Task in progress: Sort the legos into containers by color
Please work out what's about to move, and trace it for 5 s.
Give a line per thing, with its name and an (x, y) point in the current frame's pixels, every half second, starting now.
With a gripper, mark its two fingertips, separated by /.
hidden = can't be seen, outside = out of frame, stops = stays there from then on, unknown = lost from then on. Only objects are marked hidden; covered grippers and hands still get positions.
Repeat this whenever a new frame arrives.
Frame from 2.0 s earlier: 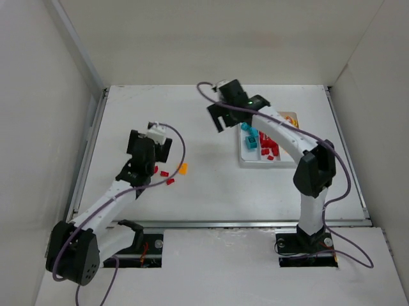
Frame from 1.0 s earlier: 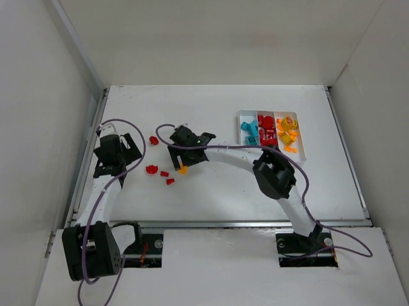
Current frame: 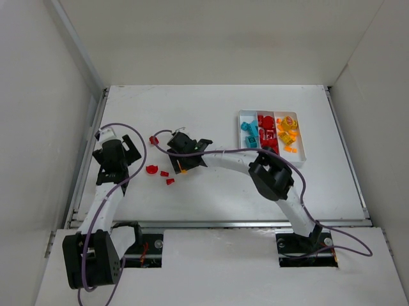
orange rounded lego: (182, 168) (182, 168) (182, 169) hidden hidden hidden (282, 132) stops
robot's left gripper: (113, 160)/(132, 150) (112, 159)/(132, 149) (112, 159)/(132, 149) (112, 159)/(132, 149) (112, 160)/(132, 150) (115, 159)/(134, 150) (133, 137)/(152, 142) (148, 135)/(156, 151) (149, 137)/(151, 155) (156, 138)/(158, 147) (157, 137)/(158, 142)
robot's right gripper: (178, 169)/(194, 162) (177, 167)/(192, 160) (171, 170)/(186, 161) (174, 173)/(188, 165) (175, 172)/(181, 168) (180, 160)/(188, 157) (265, 111)/(273, 113) (278, 129)/(285, 132) (278, 129)/(291, 135) (277, 124)/(292, 130) (277, 123)/(292, 129)

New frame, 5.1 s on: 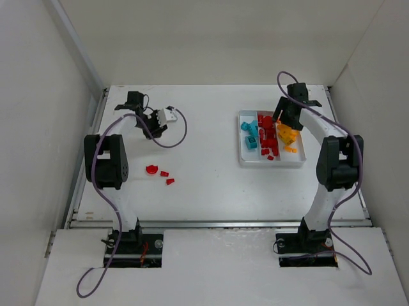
chunky red lego: hidden (212, 117) hidden hidden (267, 144) hidden (267, 144) (267, 144) (267, 144) hidden (267, 144)
small red wedge lego: (170, 182) (170, 182) hidden hidden (170, 182) (170, 182) hidden hidden hidden (193, 143) hidden
robot's left gripper: (160, 130)/(161, 136) (240, 112)/(241, 119) (275, 139)/(277, 145) (269, 135)/(273, 155) (238, 94)/(250, 117) (109, 139)/(132, 133) (86, 163)/(107, 150) (86, 162)/(108, 148) (86, 161)/(108, 148) (90, 161)/(112, 148) (91, 162)/(113, 149)
robot's right gripper: (277, 121)/(293, 127) (287, 100)/(303, 109) (293, 100)/(309, 111) (292, 102)/(308, 111) (278, 99)/(298, 103) (191, 153)/(203, 138) (174, 191)/(179, 173) (170, 190)/(175, 175) (168, 183)/(168, 183) (214, 129)/(215, 128) (269, 127)/(270, 128)

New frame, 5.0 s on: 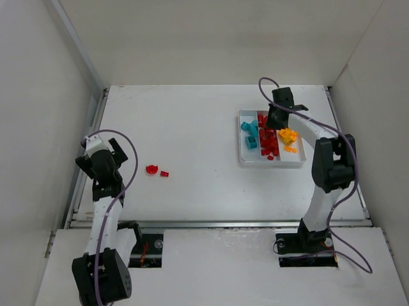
robot's left gripper: (91, 162)/(114, 150) (90, 162)/(112, 149) (96, 153)/(114, 147) (87, 156)/(104, 150) (85, 157)/(103, 150) (94, 153)/(116, 151) (130, 144)/(140, 160) (155, 154)/(150, 174) (157, 162)/(150, 180) (153, 167)/(150, 174) (154, 167)/(151, 175)
robot's right gripper: (269, 126)/(271, 126) (261, 122)/(275, 125) (189, 138)/(201, 129) (162, 176)/(169, 162) (159, 179)/(159, 178) (178, 157)/(180, 156) (266, 110)/(268, 110) (266, 127)/(276, 129) (264, 127)/(277, 130) (265, 123)/(279, 125) (260, 126)/(277, 128)

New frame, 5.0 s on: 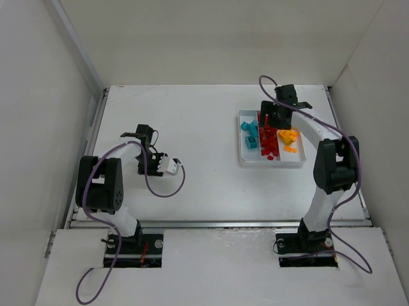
small red rectangular lego: hidden (281, 144) (282, 146) (282, 146) (282, 145) (283, 145) (283, 142) hidden hidden (263, 129) (263, 129)
round red lego: hidden hidden hidden hidden hidden hidden hidden hidden hidden (236, 133) (258, 138)
robot's left gripper: (154, 167)/(151, 175) (160, 163)/(158, 170) (175, 147)/(174, 155) (177, 147)/(177, 156) (177, 146)/(177, 154) (177, 146)/(177, 154) (177, 146)/(177, 155) (177, 147)/(177, 155) (183, 139)/(183, 148) (216, 128)/(215, 137) (265, 136)/(265, 145)
robot's right gripper: (260, 125)/(277, 128) (260, 126)/(277, 128) (281, 132)/(285, 133) (281, 141)/(287, 143) (281, 144)/(286, 145) (282, 143)/(285, 143) (282, 140)/(285, 140) (260, 125)/(262, 125) (257, 130)/(272, 130) (267, 112)/(284, 114) (281, 109)/(301, 113)

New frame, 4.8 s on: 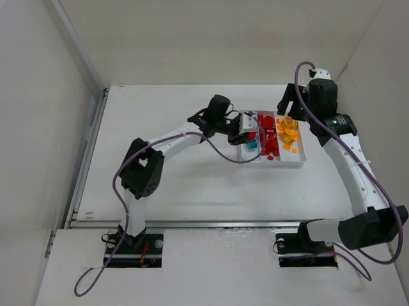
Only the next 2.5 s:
round red lego: (251, 135) (272, 145) (271, 153) stops
robot's left gripper: (252, 133)/(252, 141) (274, 139)/(275, 148) (273, 135)/(275, 153) (265, 117)/(274, 137) (156, 89)/(177, 93) (126, 105)/(146, 105)
robot's right gripper: (279, 105)/(299, 109) (282, 115)/(302, 120) (286, 115)/(306, 120) (295, 109)/(317, 116) (323, 95)/(344, 107) (334, 95)/(353, 110)

